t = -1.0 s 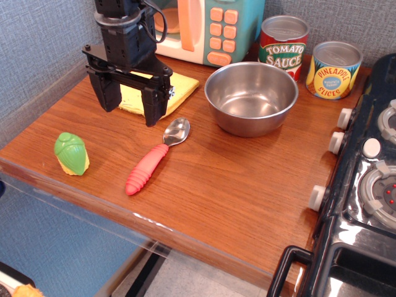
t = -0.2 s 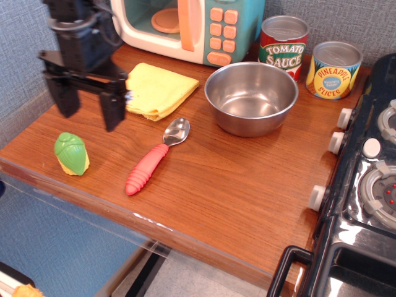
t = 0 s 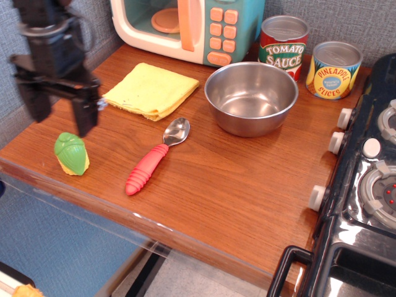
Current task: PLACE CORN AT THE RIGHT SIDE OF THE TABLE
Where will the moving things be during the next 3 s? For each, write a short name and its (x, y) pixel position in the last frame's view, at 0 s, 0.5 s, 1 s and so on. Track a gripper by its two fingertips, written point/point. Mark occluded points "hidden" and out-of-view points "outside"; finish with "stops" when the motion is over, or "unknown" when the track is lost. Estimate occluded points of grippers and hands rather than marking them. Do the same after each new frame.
green and yellow toy corn: (72, 153) (71, 154) (71, 154) (92, 146) (183, 146) (211, 167) (228, 179)
black robot gripper: (40, 120)/(84, 135) (45, 139)/(84, 152) (50, 158)/(85, 169) (72, 149)/(107, 160) (165, 143)/(199, 161) (191, 162)/(225, 185) (198, 166)/(236, 194)

